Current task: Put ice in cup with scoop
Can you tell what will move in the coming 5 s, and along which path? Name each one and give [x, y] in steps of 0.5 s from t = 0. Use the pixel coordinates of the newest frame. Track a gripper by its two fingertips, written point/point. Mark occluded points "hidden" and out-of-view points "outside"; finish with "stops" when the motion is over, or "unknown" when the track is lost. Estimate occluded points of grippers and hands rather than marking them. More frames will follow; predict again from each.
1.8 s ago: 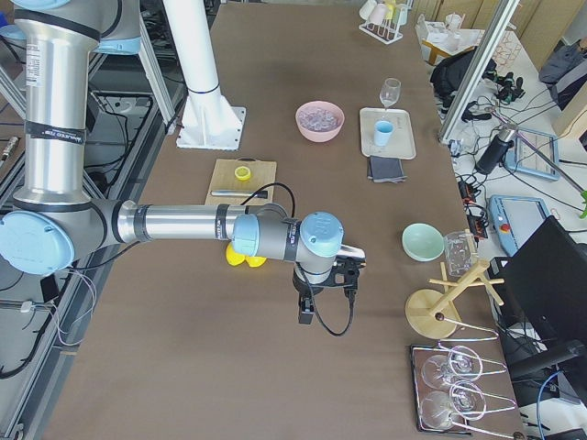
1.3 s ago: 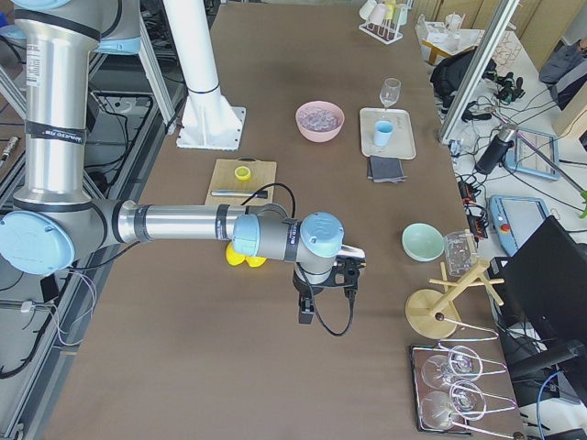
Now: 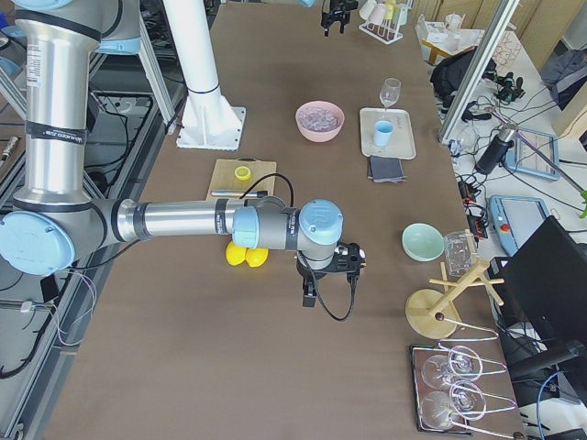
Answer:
robot's left gripper: [341, 32]/[327, 35] [330, 60]/[314, 60] [326, 78]/[308, 78] [326, 91]/[308, 91] [330, 99]/[311, 98] [332, 103]/[313, 103] [328, 108]/[309, 108] [324, 110]/[305, 111] stops
robot's right gripper: [309, 269]/[307, 301] [317, 245]/[314, 274] [322, 230]/[319, 256] [320, 231]/[318, 256] [314, 238]/[312, 261] [307, 243]/[306, 264] [304, 244]/[303, 263] [301, 249]/[301, 267] [301, 253]/[301, 267] [301, 256]/[301, 267] [301, 258]/[301, 265]

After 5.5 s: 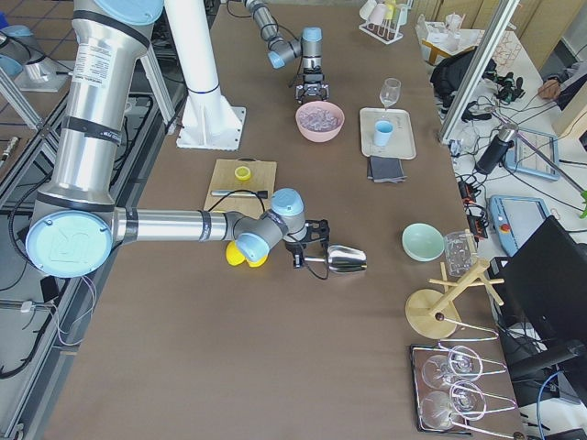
metal scoop: [339, 259] [336, 249] [335, 240] [340, 233] [340, 218] [339, 201] [345, 163] [340, 142] [330, 128] [323, 118] [322, 114]
robot's right gripper: [301, 259]/[301, 264] [301, 253]/[301, 259] [296, 242]/[296, 247] [301, 236]/[302, 242] [303, 233]/[305, 238] [305, 219]/[308, 224] [321, 182]/[326, 185] [329, 155]/[335, 157] [330, 141]/[336, 141] [322, 134]/[328, 133] [319, 131]/[326, 131]

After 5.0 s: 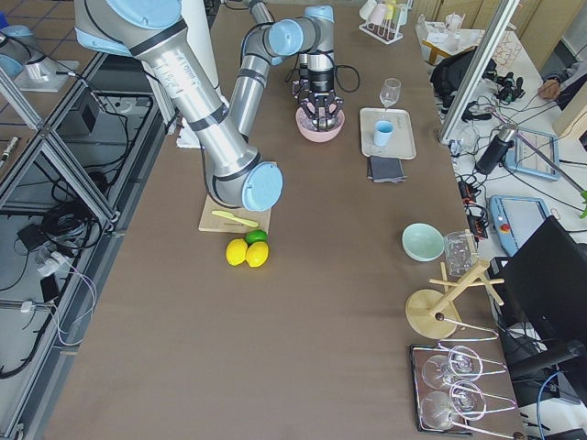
robot's right gripper: [319, 131]/[325, 131] [324, 119]/[330, 119] [323, 114]/[329, 114] [323, 116]/[329, 116] [326, 117]/[332, 117] [321, 119]/[327, 119] [320, 122]/[326, 122] [322, 130]/[327, 130] [321, 137]/[326, 137] [319, 142]/[324, 142] [318, 144]/[323, 144]

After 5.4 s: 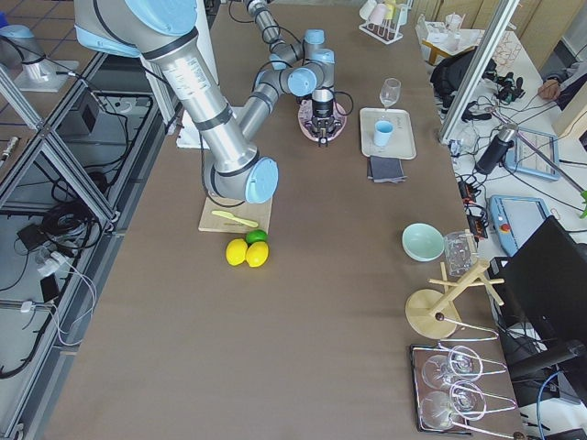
metal scoop: [320, 126] [320, 126] [321, 126] [321, 126] [322, 123] [323, 120] [328, 120] [337, 122] [346, 125] [357, 126] [368, 127]
robot's right gripper: [320, 146]/[325, 146] [319, 146]/[324, 146] [317, 148]/[322, 148] [317, 150]/[322, 150] [317, 146]/[322, 147] [318, 140]/[323, 141] [319, 139]/[324, 140] [319, 141]/[324, 142] [330, 144]/[336, 145] [348, 152]/[353, 155] [360, 154]/[365, 156]

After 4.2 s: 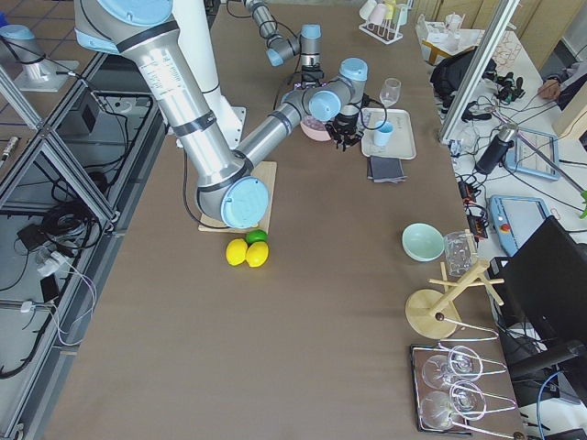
metal scoop: [349, 126] [361, 126] [373, 127] [377, 128] [378, 129] [378, 129] [379, 129] [380, 129] [381, 129] [374, 153] [366, 181]
robot's right gripper: [337, 147]/[342, 149] [353, 154]/[358, 156] [362, 151]/[367, 153] [363, 147]/[368, 150] [360, 147]/[365, 149] [361, 146]/[366, 149] [363, 146]/[369, 148] [364, 143]/[369, 145] [364, 140]/[369, 142] [354, 146]/[360, 148] [336, 176]/[340, 179]

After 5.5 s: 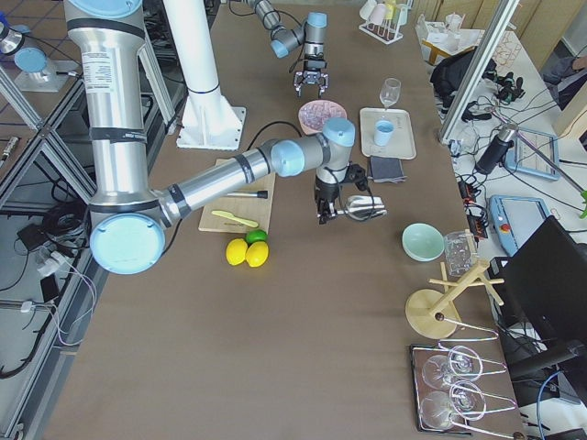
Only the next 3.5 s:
metal scoop: [359, 208] [351, 229] [343, 249] [336, 268] stops
robot's left gripper: [319, 94]/[300, 92] [319, 78]/[300, 77] [322, 65]/[304, 65] [328, 41]/[316, 43] [340, 10]/[333, 15] outside/[338, 2] stops
robot's right gripper: [316, 228]/[318, 233] [310, 246]/[309, 252] [304, 256]/[304, 262] [301, 256]/[300, 267] [294, 245]/[293, 271] [290, 267]/[291, 296] [285, 285]/[286, 318] [286, 285]/[286, 318]

